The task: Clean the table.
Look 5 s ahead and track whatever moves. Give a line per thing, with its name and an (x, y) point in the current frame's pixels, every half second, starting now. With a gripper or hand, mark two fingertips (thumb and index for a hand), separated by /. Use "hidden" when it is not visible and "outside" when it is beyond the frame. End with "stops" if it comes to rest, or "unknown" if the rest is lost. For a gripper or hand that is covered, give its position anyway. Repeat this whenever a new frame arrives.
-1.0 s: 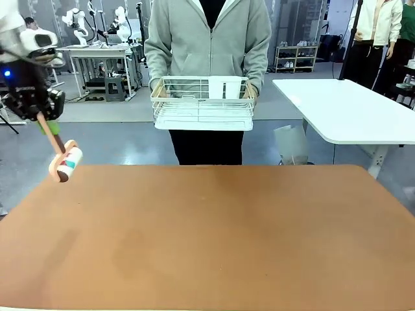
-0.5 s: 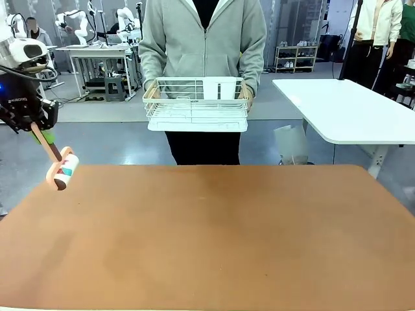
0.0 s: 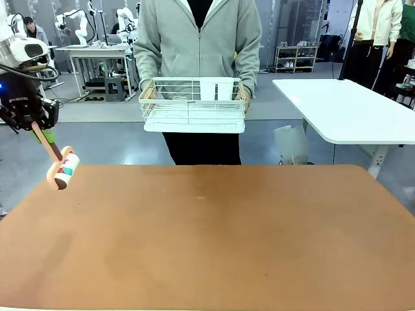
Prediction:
white wire dish rack: (193, 106) (190, 113) (200, 130) (199, 159) (197, 176) (198, 180) stops
human hand on the left: (150, 89)/(151, 105) (146, 94)/(147, 110) (152, 106)/(151, 123) (141, 128)/(137, 147) (143, 143)/(126, 159) (139, 144)/(131, 154) (163, 146)/(158, 155) (176, 145)/(172, 153) (155, 140)/(152, 146) (144, 137)/(139, 145) (156, 138)/(152, 146)
human hand on the right: (241, 90)/(239, 107) (233, 95)/(232, 110) (251, 111)/(248, 126) (261, 132)/(262, 150) (262, 146)/(267, 165) (272, 151)/(270, 159) (265, 149)/(266, 157) (254, 146)/(257, 154) (232, 139)/(234, 147) (211, 136)/(214, 144) (223, 136)/(226, 143)

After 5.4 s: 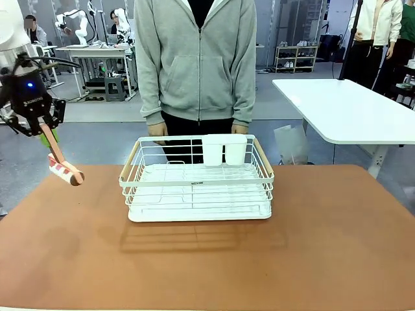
pink lint roller: (62, 162) (74, 160) (84, 167) (88, 180) (89, 185) (91, 190) (90, 195) (90, 200) stops
robot's left gripper: (54, 141)/(46, 144) (67, 141)/(64, 146) (74, 151)/(71, 156) (79, 169)/(77, 174) (83, 173)/(79, 182) (84, 169)/(77, 185) (88, 171)/(77, 196) (79, 182)/(63, 205) (75, 180)/(59, 203) stops

